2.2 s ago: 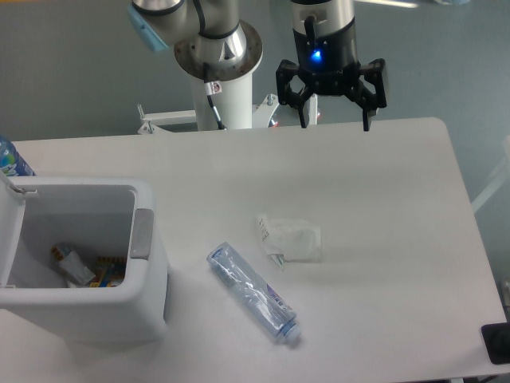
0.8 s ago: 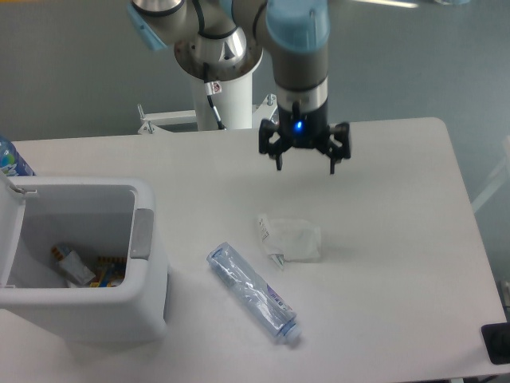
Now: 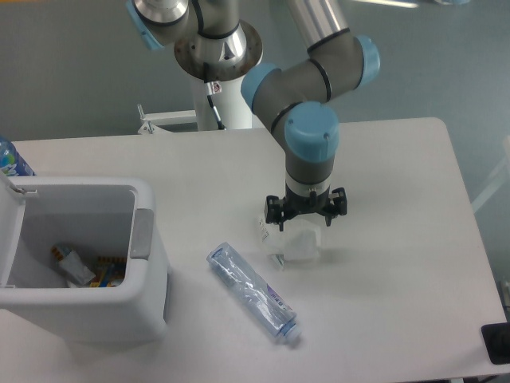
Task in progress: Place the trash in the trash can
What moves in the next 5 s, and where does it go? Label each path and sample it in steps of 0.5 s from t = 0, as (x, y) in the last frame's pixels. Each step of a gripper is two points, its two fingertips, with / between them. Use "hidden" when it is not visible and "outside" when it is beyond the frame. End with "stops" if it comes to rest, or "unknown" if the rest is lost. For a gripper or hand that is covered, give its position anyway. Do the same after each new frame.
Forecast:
white plastic wrapper: (290, 240) (290, 240) (288, 240) (311, 238) (325, 240) (277, 215) (150, 209) (91, 254) (88, 268) stops
gripper: (327, 222)/(284, 227) (324, 230)/(283, 236) (309, 237)/(296, 239) (304, 236)/(304, 236) (322, 227)/(322, 227) (291, 190)/(291, 190) (126, 164)/(126, 164) (100, 204)/(27, 181) (166, 204)/(92, 190) (318, 257)/(267, 268) (337, 292)/(296, 311)

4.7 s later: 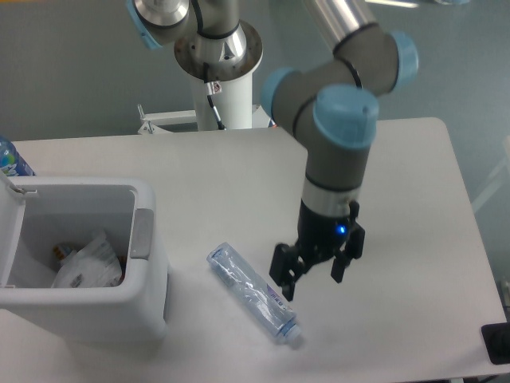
clear plastic bottle: (253, 293) (253, 293) (253, 293) (253, 293) (255, 287) (252, 287) (252, 287) (255, 285) (274, 284) (288, 276) (242, 260)
gripper: (339, 281)/(294, 299) (332, 296)/(292, 315) (310, 306)/(270, 324) (305, 309)/(265, 326) (297, 313)/(267, 327) (294, 312)/(267, 324) (295, 311)/(269, 322) (295, 310)/(270, 321) (318, 302)/(290, 313) (354, 300)/(321, 309) (332, 260)/(286, 261)

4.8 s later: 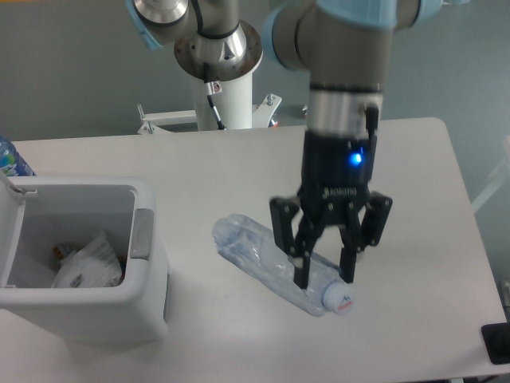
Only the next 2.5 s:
clear plastic bottle: (280, 265) (193, 253) (116, 249) (92, 263) (122, 248) (127, 249)
gripper: (342, 281)/(302, 286) (275, 242)/(224, 238) (132, 268)/(82, 256) (112, 271)/(33, 245) (209, 241)/(128, 228) (362, 195)/(302, 212)

